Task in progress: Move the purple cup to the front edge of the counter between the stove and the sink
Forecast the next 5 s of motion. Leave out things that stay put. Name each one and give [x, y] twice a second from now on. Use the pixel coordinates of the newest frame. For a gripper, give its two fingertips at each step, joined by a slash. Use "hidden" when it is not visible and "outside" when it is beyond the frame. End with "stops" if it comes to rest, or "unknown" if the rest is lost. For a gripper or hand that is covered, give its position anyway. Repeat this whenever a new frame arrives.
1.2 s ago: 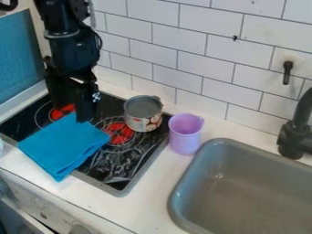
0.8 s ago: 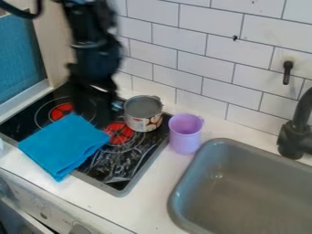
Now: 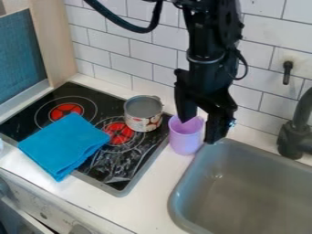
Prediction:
purple cup: [186, 134] [186, 134] [186, 134] [186, 134] [185, 134] [188, 134] [164, 157] [140, 181] [136, 190] [133, 198] [134, 199]
black robot gripper: [186, 122]/[210, 143] [184, 121]/[207, 143] [181, 128]/[204, 149] [187, 135]/[209, 155] [188, 140]/[198, 149] [191, 141]/[197, 149] [167, 168]/[172, 175] [142, 196]/[147, 203] [139, 205]/[145, 213] [136, 207]/[144, 218] [131, 182]/[150, 205]

